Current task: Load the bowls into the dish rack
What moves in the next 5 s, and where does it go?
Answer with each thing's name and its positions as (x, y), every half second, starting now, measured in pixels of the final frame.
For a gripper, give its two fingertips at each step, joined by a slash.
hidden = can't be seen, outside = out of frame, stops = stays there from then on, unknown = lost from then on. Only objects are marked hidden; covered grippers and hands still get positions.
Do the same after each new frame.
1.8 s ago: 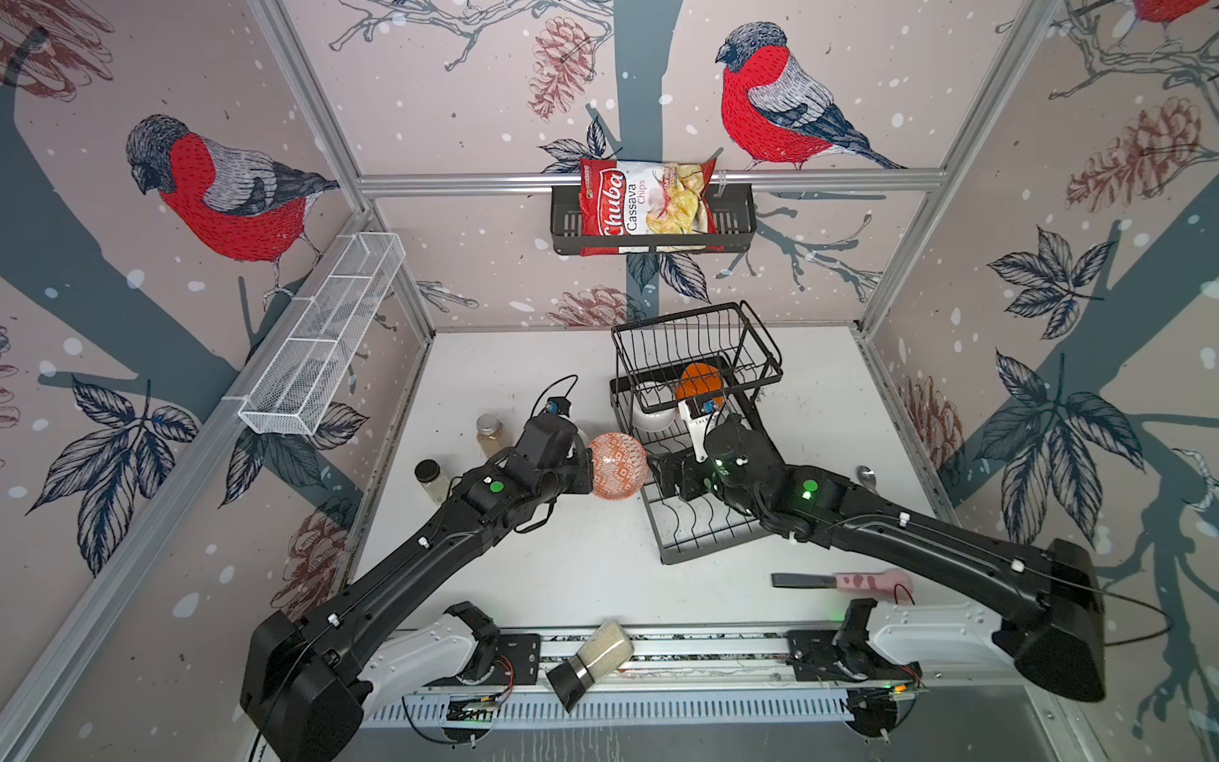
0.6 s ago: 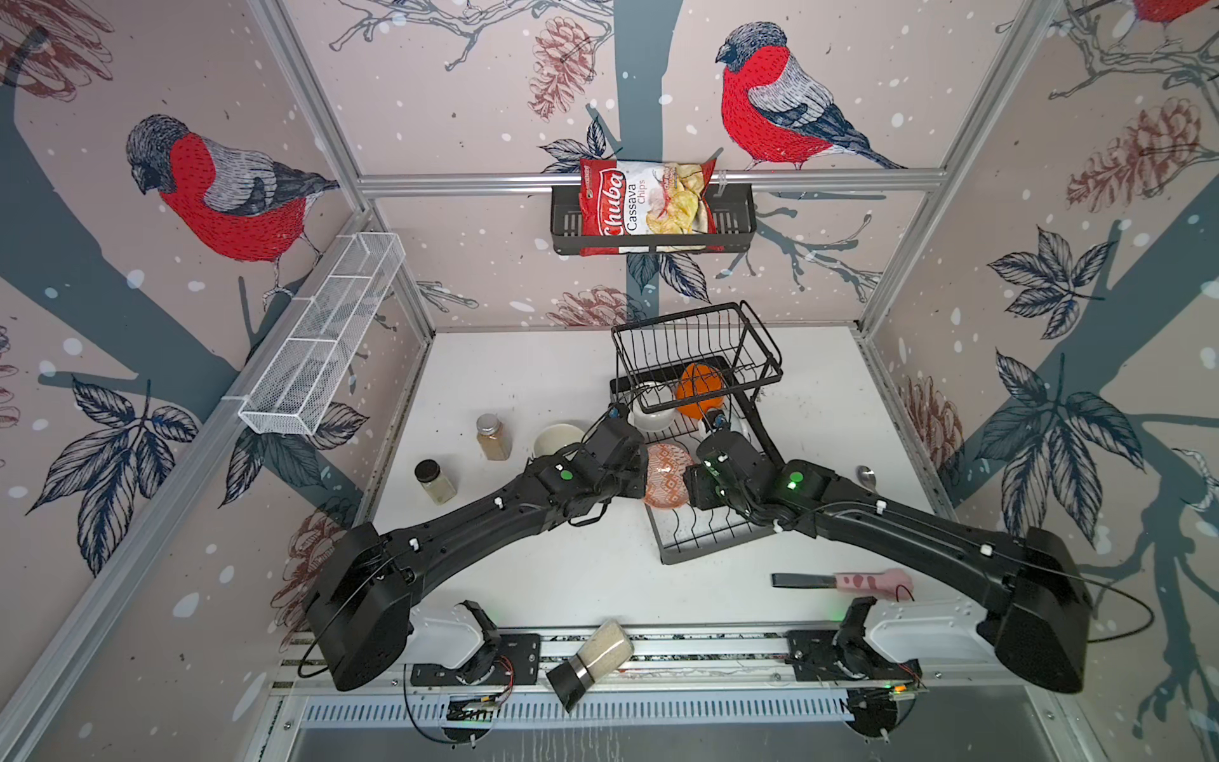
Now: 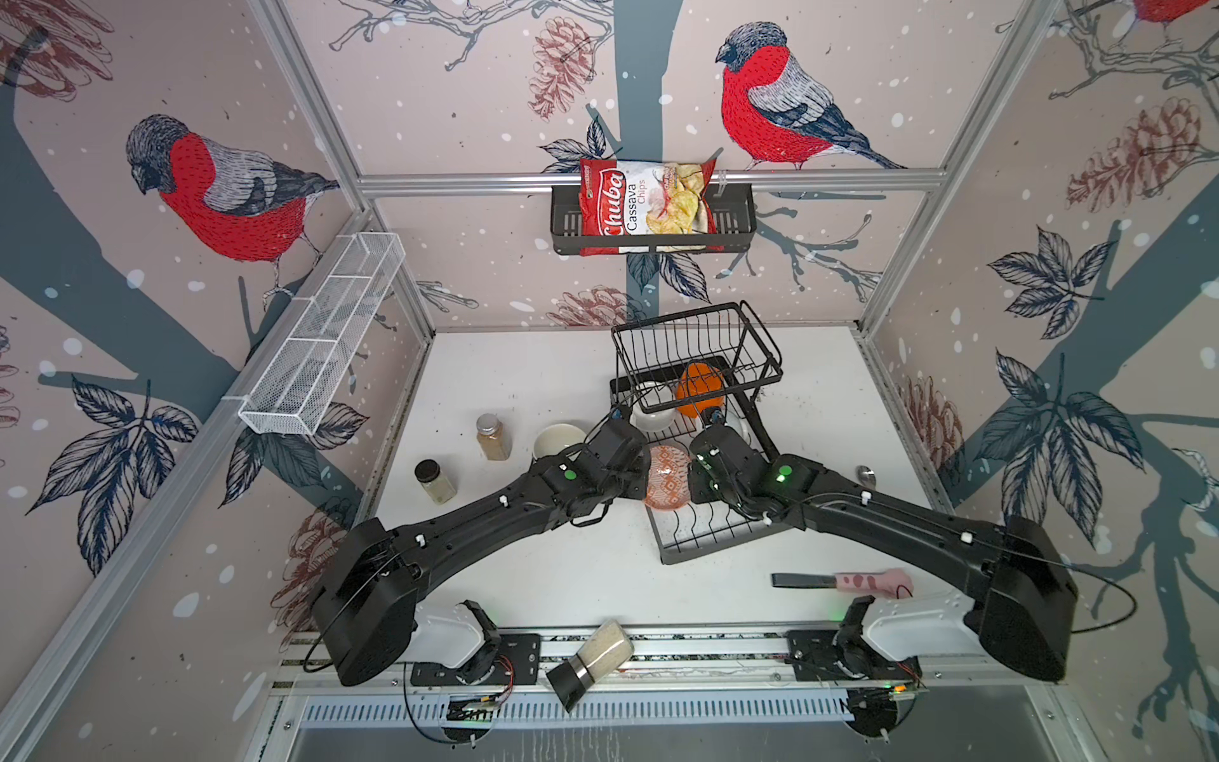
robot's left gripper: (636, 469)/(639, 469) (639, 468)/(641, 468) (641, 468)/(643, 468) (623, 460)/(658, 463) (603, 460)/(641, 461) (578, 457)/(623, 453) (571, 457)/(616, 453) stops
robot's right gripper: (690, 471)/(703, 469) (690, 468)/(695, 467) (693, 469)/(696, 468) (713, 464)/(716, 463) (722, 455)/(725, 455) (722, 446)/(725, 445) (718, 440)/(720, 439) (712, 432)/(714, 431) (710, 436)/(712, 435) (721, 440)/(723, 439) (723, 432)/(725, 431)

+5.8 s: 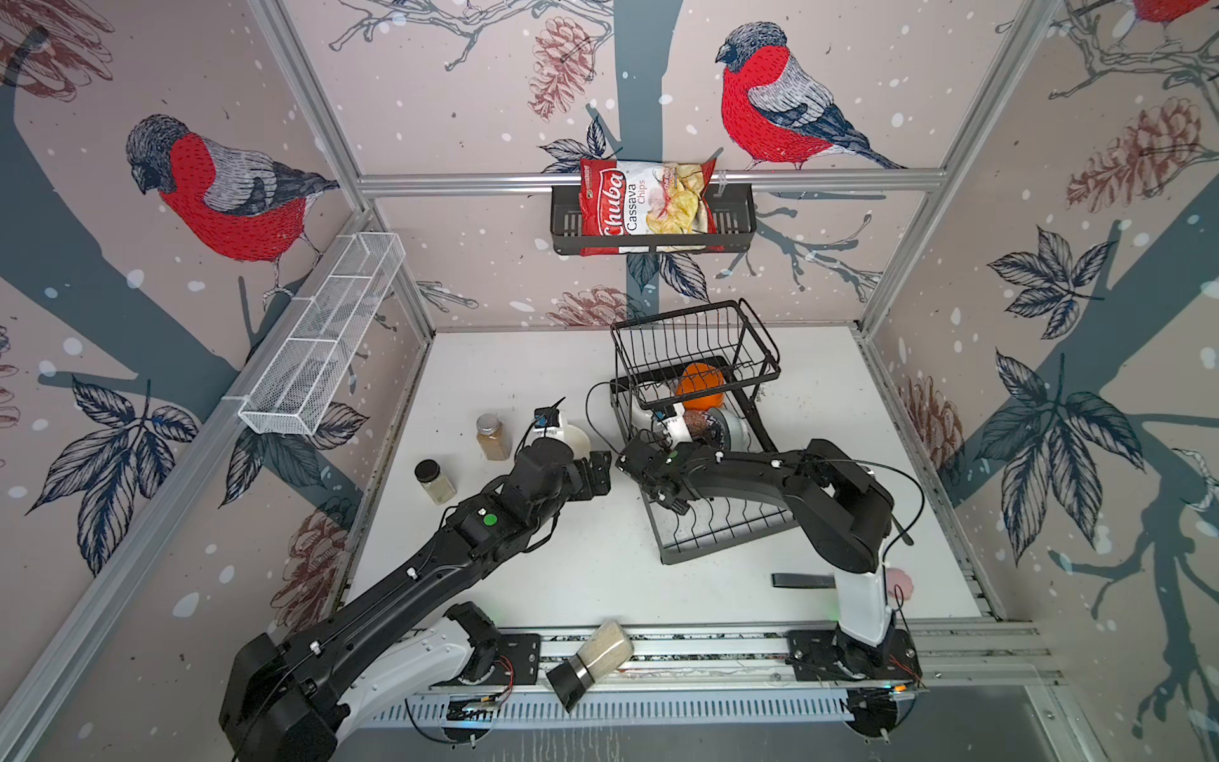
robot's left gripper: (563, 459)/(609, 455) (560, 461)/(606, 458) (559, 463)/(605, 459) (559, 463)/(604, 459) (557, 462)/(603, 458) (554, 462)/(600, 455) (550, 461)/(596, 452) (553, 463)/(598, 454) (582, 451)/(626, 449) (602, 435)/(645, 437) (599, 424)/(641, 424)
robot's right gripper: (714, 429)/(716, 428) (706, 431)/(708, 430) (703, 436)/(709, 433) (693, 440)/(714, 432) (685, 440)/(721, 426) (680, 453)/(721, 435) (683, 473)/(725, 450) (677, 472)/(718, 448) stops

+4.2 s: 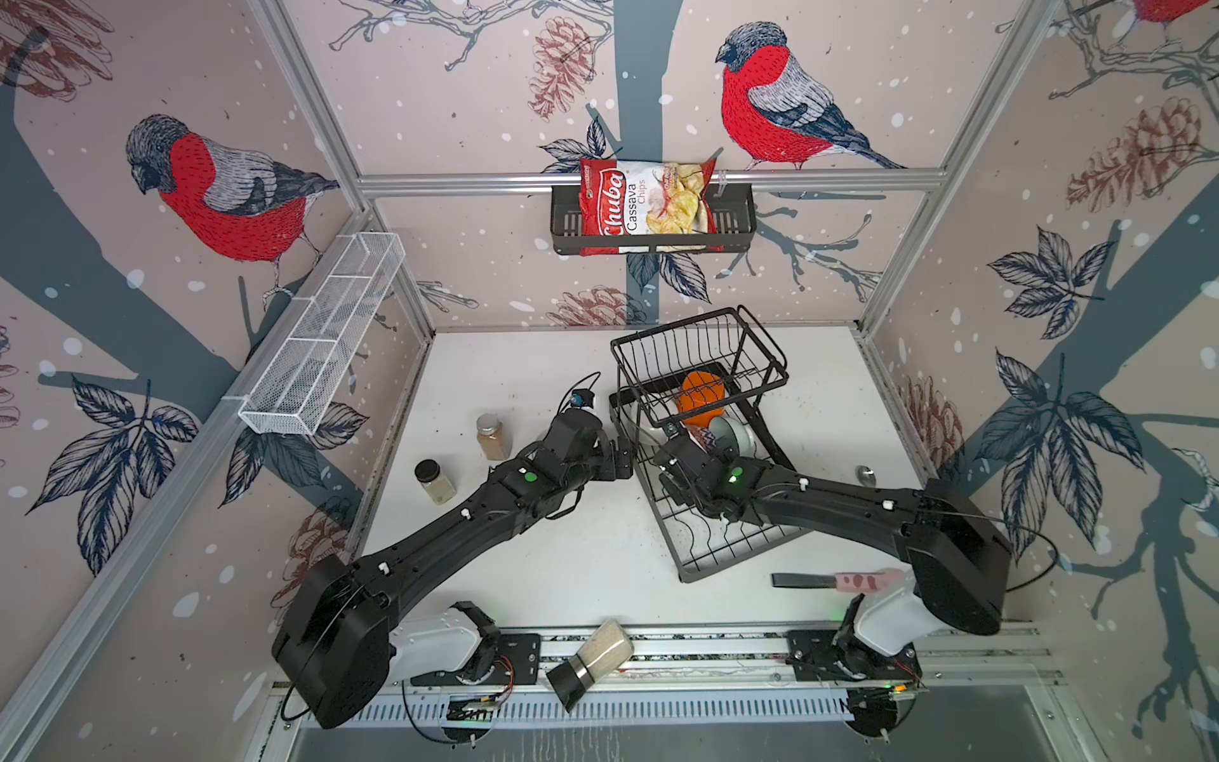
black wire dish rack: (707, 442) (707, 440) (701, 436) (694, 432) (689, 431) (686, 432) stops
robot's left gripper: (591, 446)/(634, 446) (600, 430)/(643, 430) (598, 418)/(641, 418) (591, 408)/(633, 407) (587, 403)/(629, 402) (577, 419)/(621, 419) (570, 423)/(615, 423) (581, 421)/(624, 421) (583, 422)/(626, 424) (583, 429)/(626, 431) (578, 441)/(621, 445)
robot's right gripper: (676, 470)/(716, 446) (675, 469)/(715, 445) (676, 464)/(716, 442) (672, 460)/(714, 438) (672, 446)/(718, 426) (691, 437)/(739, 423) stops

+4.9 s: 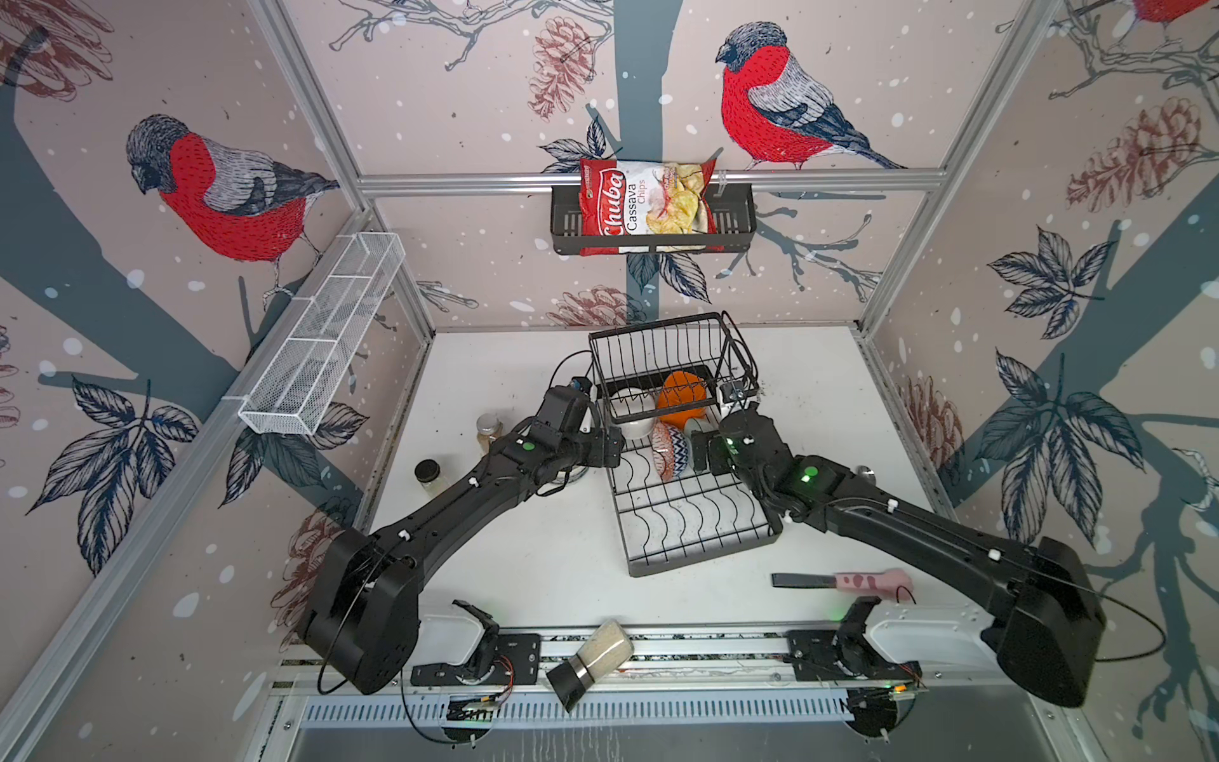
cream bowl: (560, 450) (560, 450) (561, 450) (563, 450) (566, 450) (573, 450) (573, 450) (573, 448) (576, 450) (587, 464) (618, 476)
robot's left gripper: (580, 438)/(623, 442) (556, 448)/(598, 448) (530, 461)/(564, 457) (530, 455)/(551, 453) (536, 456)/(546, 455) (543, 451)/(546, 451) (543, 454)/(548, 454) (544, 450)/(547, 450) (543, 447)/(546, 447) (554, 462)/(557, 461) (587, 473)/(590, 473)
robot's right gripper: (694, 433)/(743, 423) (692, 434)/(740, 423) (690, 435)/(739, 424) (690, 436)/(738, 425) (690, 437)/(738, 425) (689, 436)/(737, 424) (689, 437)/(737, 425) (689, 438)/(737, 427) (684, 437)/(732, 425) (658, 437)/(702, 424) (653, 448)/(689, 436)

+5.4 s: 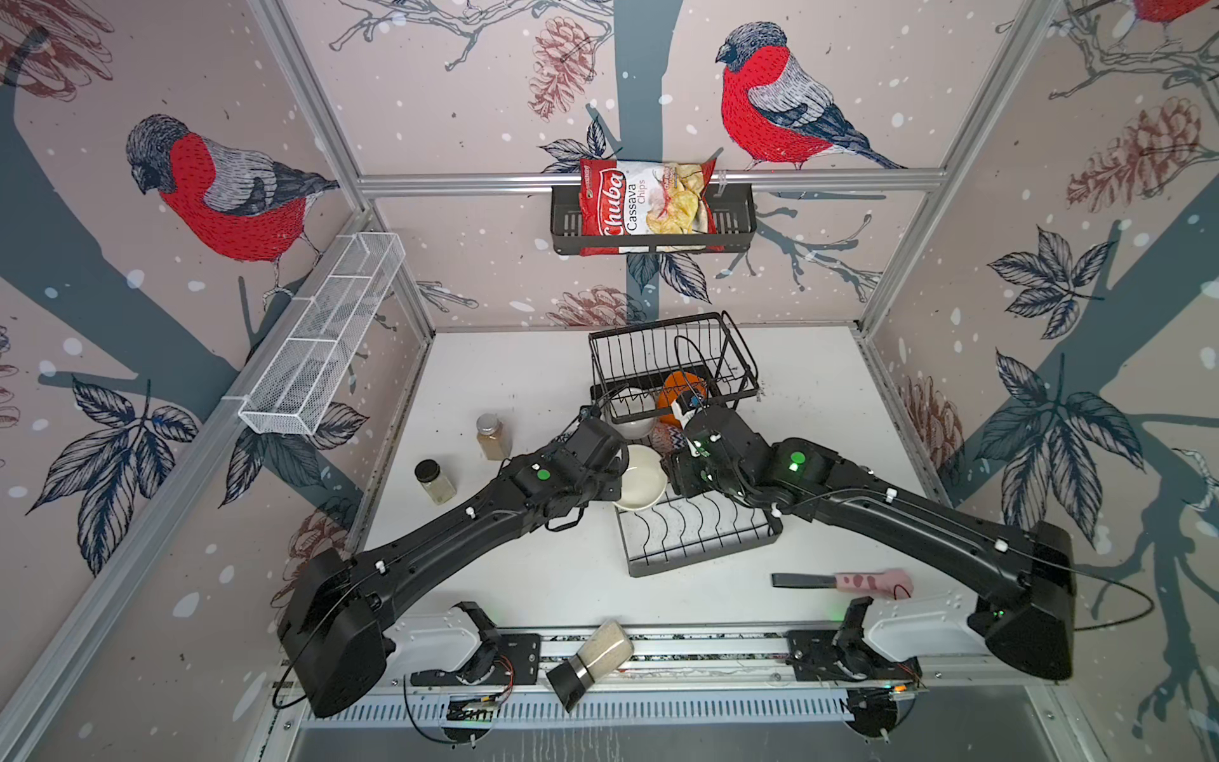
cream bowl: (638, 476) (640, 474) (642, 473) (644, 470) (649, 465) (667, 472) (684, 482) hidden hidden hidden hidden
robot's left gripper: (606, 473)/(609, 473) (613, 468)/(616, 468) (615, 467)/(618, 468) (617, 467)/(620, 467) (620, 465)/(624, 465) (607, 458)/(653, 460) (611, 457)/(655, 458) (606, 455)/(651, 458) (588, 455)/(632, 456) stops
robot's right gripper: (662, 463)/(691, 452) (665, 473)/(686, 465) (668, 468)/(683, 463) (669, 466)/(675, 465) (675, 460)/(678, 459) (693, 459)/(696, 459) (732, 475)/(736, 474) (766, 473)/(769, 472) stops

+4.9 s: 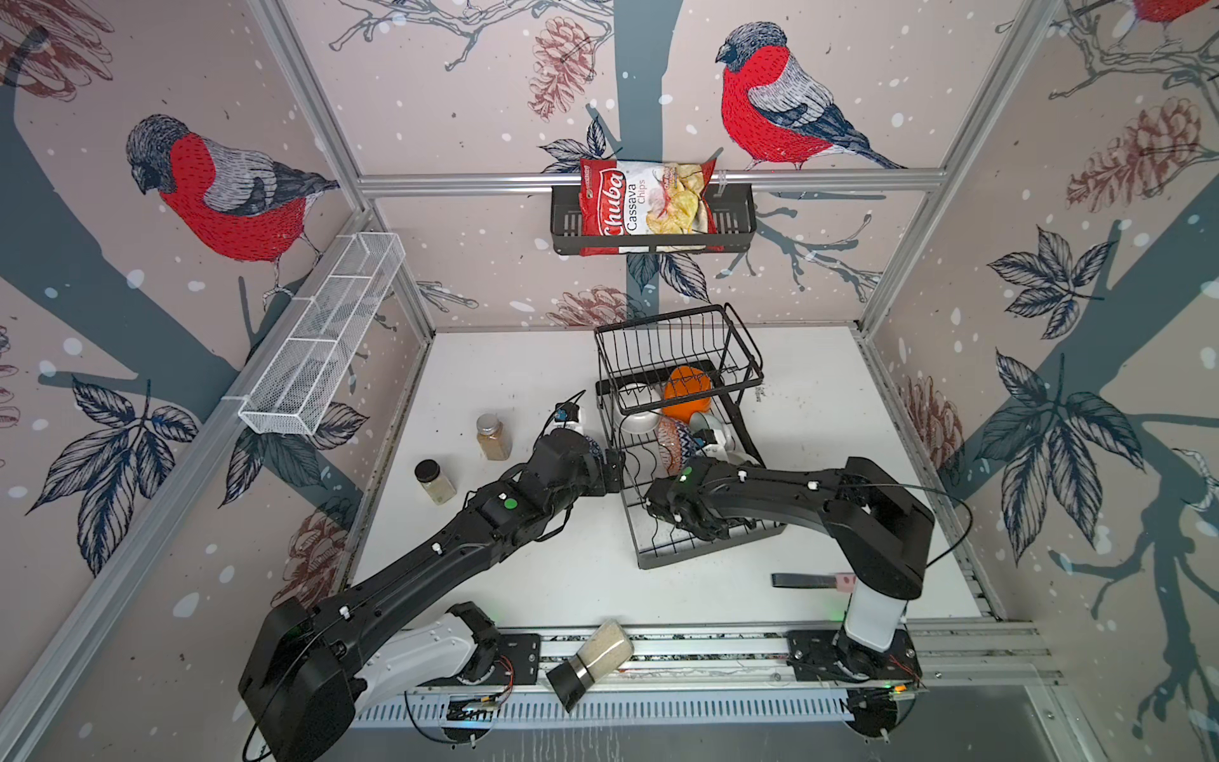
robot's right gripper: (758, 470)/(760, 469) (759, 465)/(762, 464) (750, 468)/(752, 466) (741, 472)/(743, 471) (738, 477)/(741, 475) (734, 487)/(743, 481) (720, 494)/(737, 485) (706, 484)/(740, 471) (704, 461)/(747, 453) (719, 437)/(762, 436) (719, 425)/(760, 425)

